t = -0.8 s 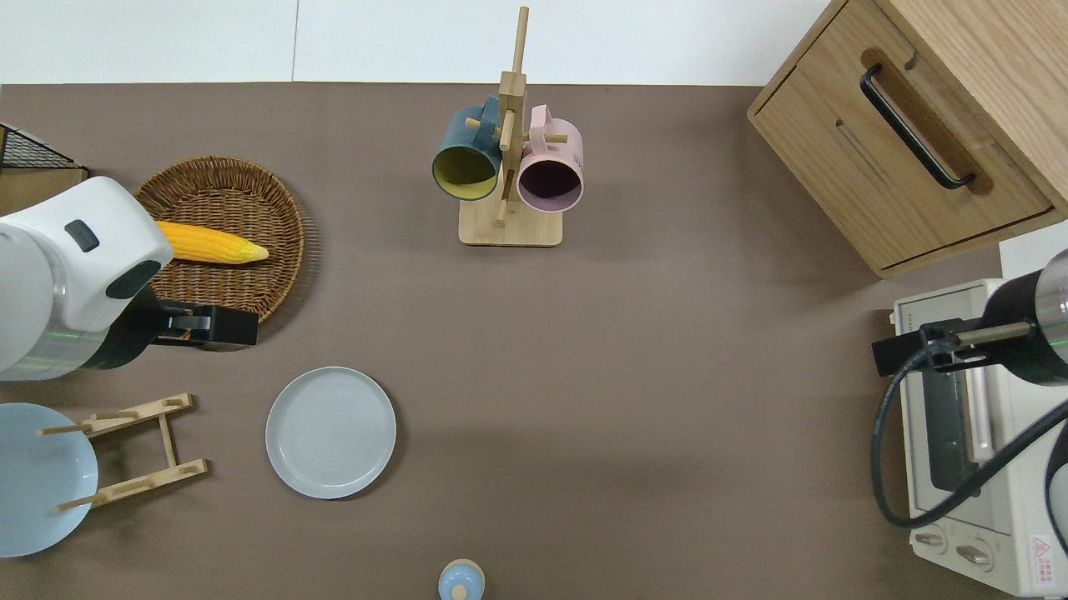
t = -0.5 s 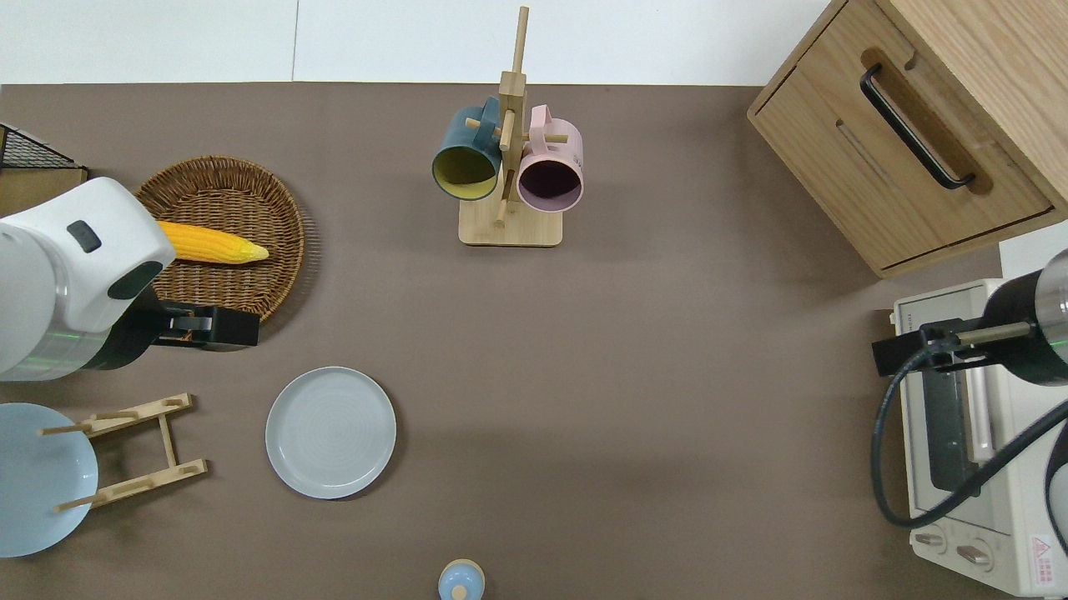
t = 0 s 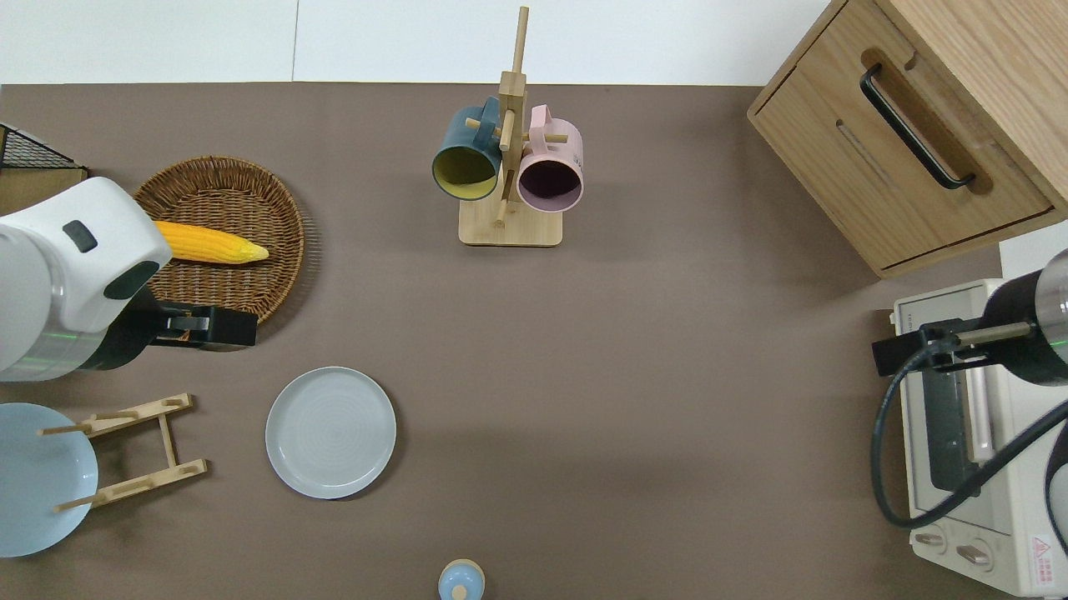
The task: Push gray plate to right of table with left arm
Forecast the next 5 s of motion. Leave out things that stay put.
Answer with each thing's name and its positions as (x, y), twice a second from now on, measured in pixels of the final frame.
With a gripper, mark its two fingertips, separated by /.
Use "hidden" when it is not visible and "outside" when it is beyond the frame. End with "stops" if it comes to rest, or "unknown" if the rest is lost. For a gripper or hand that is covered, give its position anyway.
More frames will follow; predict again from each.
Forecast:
gray plate: (330, 432) (330, 432) (330, 432) (330, 432) (330, 432) (330, 432) (330, 432) (333, 432) (377, 432) (442, 435) (508, 433)
robot's left gripper: (246, 333)/(154, 330) (250, 341)/(159, 338) (296, 374)/(219, 372) (272, 382)/(205, 384) (288, 394)/(227, 394) (277, 418)/(220, 412) (280, 433)/(229, 429) (287, 434)/(255, 432) (301, 433)/(300, 433) (381, 441)/(380, 441) (452, 446)/(451, 446)

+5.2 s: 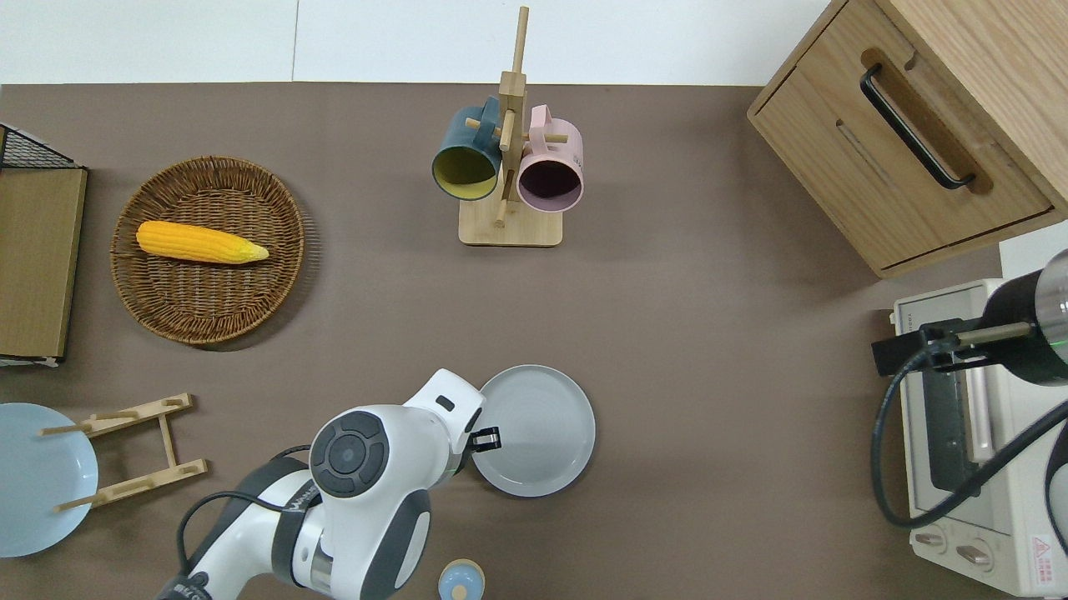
gray plate: (531, 430) (579, 425) (619, 423) (654, 423) (669, 423) stops
robot's left gripper: (473, 443)/(471, 444) (524, 443)/(522, 443) (571, 444)/(570, 444) (600, 444)/(598, 445) (625, 439)/(603, 447) (625, 423)/(569, 439) (519, 384)/(460, 397) (409, 350)/(348, 361) (320, 332)/(252, 341) (253, 316)/(171, 327) (207, 321)/(117, 336)

